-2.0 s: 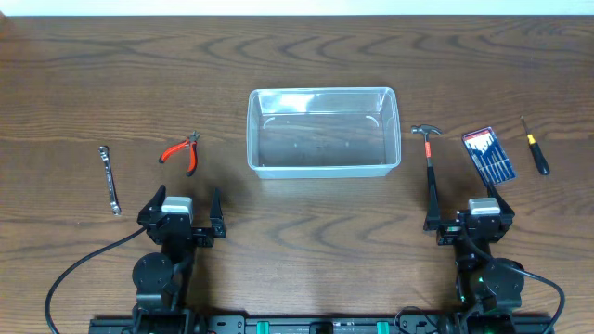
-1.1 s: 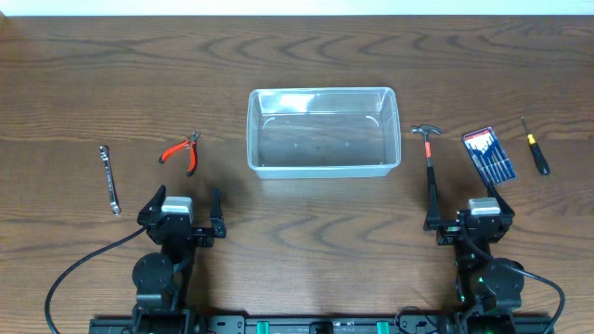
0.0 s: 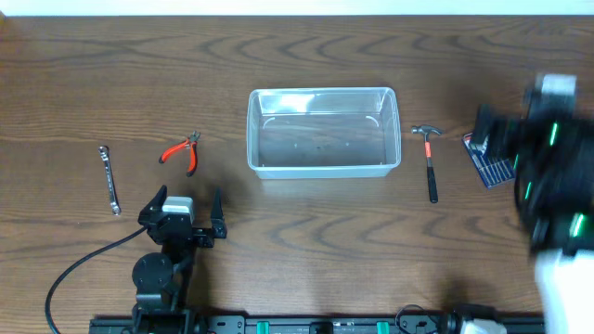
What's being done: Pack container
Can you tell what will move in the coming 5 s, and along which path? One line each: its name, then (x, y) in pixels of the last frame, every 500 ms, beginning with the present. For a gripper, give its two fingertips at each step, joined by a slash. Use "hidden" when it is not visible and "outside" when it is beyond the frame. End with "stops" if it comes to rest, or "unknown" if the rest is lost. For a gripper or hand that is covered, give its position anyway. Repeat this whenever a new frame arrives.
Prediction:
robot's right gripper: (482, 98)/(544, 102) (466, 71)/(523, 73) (473, 130)/(538, 132) (460, 88)/(515, 89) (426, 121)/(469, 117) (418, 147)/(457, 140) (420, 149)/(458, 143) (418, 153)/(455, 149) (427, 151)/(441, 149) (431, 150)/(433, 150) (426, 146)/(428, 146)

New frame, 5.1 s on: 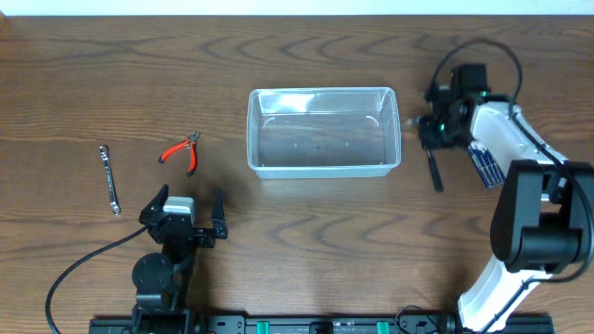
small claw hammer: (428, 152) (379, 122) (344, 142) (343, 151) (342, 158) stops
robot's right gripper: (425, 136)/(427, 136) (349, 112)/(350, 110) (328, 152)/(328, 151) (326, 163)/(327, 145) (342, 88)/(371, 53) (513, 110)/(569, 104) (475, 162)/(515, 148) (463, 164)/(500, 150) (463, 163)/(498, 149) (467, 162)/(494, 151) (464, 158)/(489, 149)

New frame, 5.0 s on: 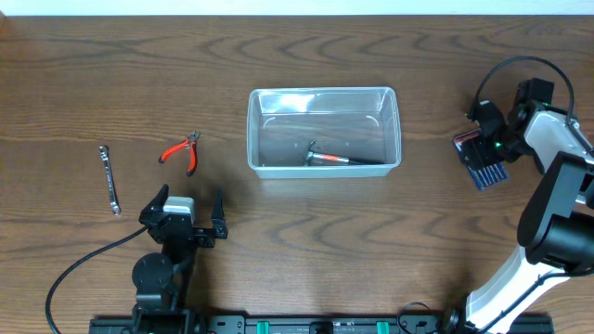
blue precision screwdriver set: (481, 159) (415, 64) (383, 94) (352, 124) (334, 142) stops
robot's right gripper: (464, 158)/(489, 149) (386, 71)/(410, 43) (321, 144)/(327, 117) (323, 154)/(330, 125) (327, 153)/(338, 116) (542, 80)/outside (547, 130)/(592, 130) (536, 143)/(579, 143) (525, 145)/(568, 143) (517, 152)/(557, 149) (526, 151)/(545, 150)

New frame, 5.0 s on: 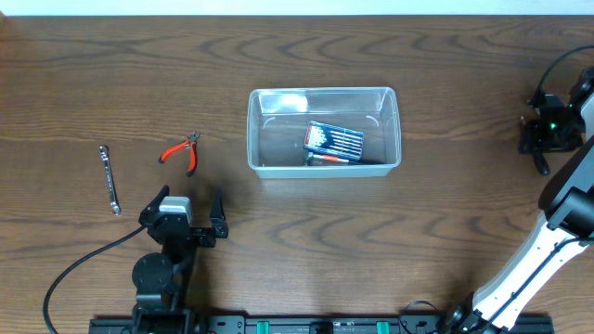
black and yellow screwdriver: (536, 148) (524, 124) (502, 80) (435, 65) (332, 100) (338, 113) (340, 122) stops
robot's left gripper: (170, 186)/(218, 189) (170, 186)/(218, 189) (170, 186)/(218, 189) (170, 186)/(218, 189) (170, 186)/(218, 189) (170, 186)/(219, 190) (167, 195)/(215, 194) (129, 146)/(186, 139) (166, 151)/(210, 149) (174, 145)/(215, 146) (172, 160)/(213, 159)
robot's right gripper: (525, 151)/(545, 150) (531, 150)/(538, 150) (523, 144)/(527, 144) (388, 36)/(391, 31) (335, 126)/(336, 122) (340, 133)/(343, 116) (336, 121)/(345, 84) (475, 44)/(527, 29) (485, 64)/(533, 62) (482, 70)/(529, 68) (483, 70)/(530, 68)

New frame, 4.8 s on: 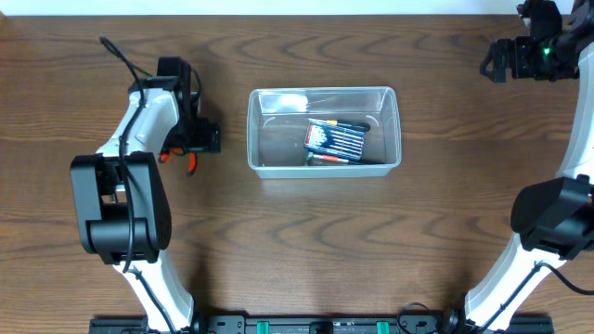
red-handled pliers: (183, 152) (183, 152) (183, 152) (183, 152) hidden hidden hidden hidden hidden hidden (297, 126)
robot's left gripper: (173, 150)/(213, 150) (173, 160)/(213, 160) (180, 159)/(211, 157) (193, 159)/(198, 158) (193, 161)/(194, 161) (282, 90)/(283, 91) (307, 138)/(308, 139) (297, 137)/(298, 138) (290, 126)/(300, 146) (159, 63)/(210, 87) (52, 145)/(103, 131)

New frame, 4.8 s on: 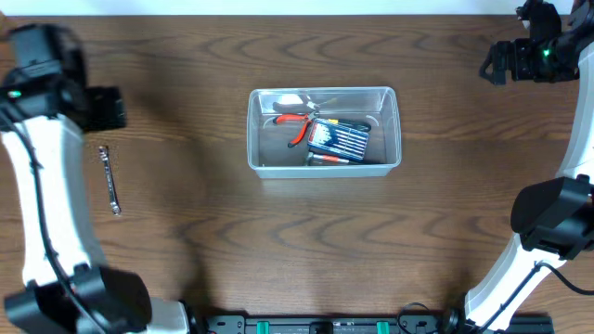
silver wrench: (110, 180) (110, 180) (110, 180) (110, 180) (110, 180) (110, 180) (110, 180) (110, 180) (114, 180) (118, 179) (147, 144)
robot's left gripper: (51, 122)/(107, 115) (82, 167)/(126, 153) (95, 173)/(136, 162) (99, 174)/(140, 164) (102, 177)/(138, 168) (106, 177)/(131, 171) (109, 178)/(126, 174) (108, 177)/(126, 173) (113, 176)/(125, 173) (118, 174)/(119, 174) (139, 166)/(140, 166)
robot's right gripper: (482, 73)/(529, 71) (482, 73)/(529, 71) (482, 77)/(528, 75) (484, 81)/(531, 79) (484, 82)/(532, 80) (483, 88)/(530, 87) (483, 89)/(530, 88) stops

